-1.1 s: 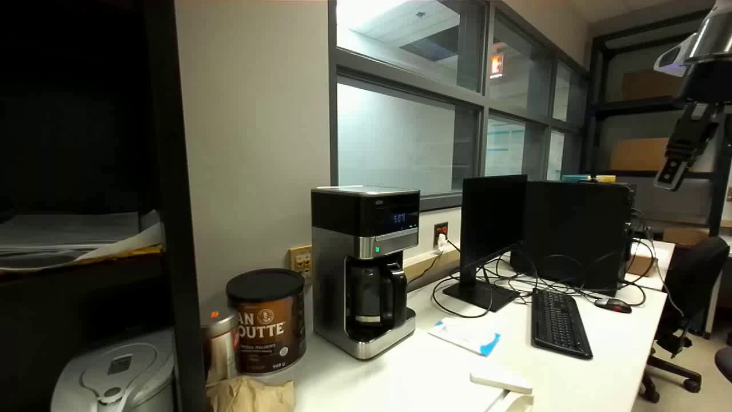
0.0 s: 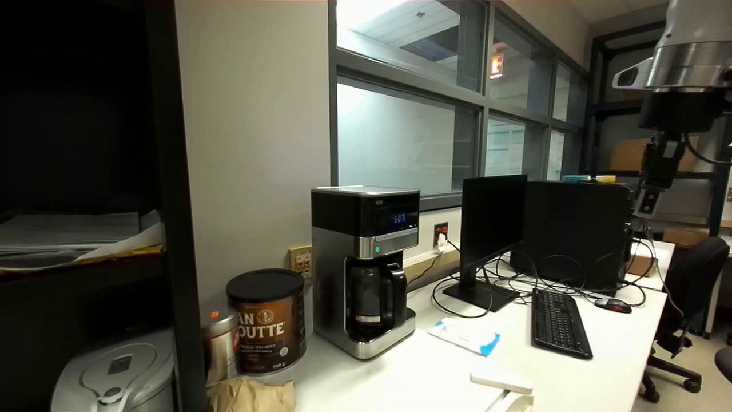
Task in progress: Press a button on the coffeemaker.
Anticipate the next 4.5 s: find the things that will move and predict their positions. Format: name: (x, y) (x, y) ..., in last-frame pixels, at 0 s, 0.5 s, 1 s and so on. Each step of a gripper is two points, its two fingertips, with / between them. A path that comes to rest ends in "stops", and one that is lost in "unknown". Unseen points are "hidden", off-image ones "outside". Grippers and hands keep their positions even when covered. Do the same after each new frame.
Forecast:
robot gripper: (643, 216)/(636, 211) (568, 203)/(578, 193) (505, 200)/(520, 191) (465, 213)/(479, 207) (441, 221)/(456, 217) (426, 227)/(441, 223) (417, 230)/(432, 227) (415, 234)/(429, 232) (419, 239)/(433, 236) (423, 243)/(437, 240)

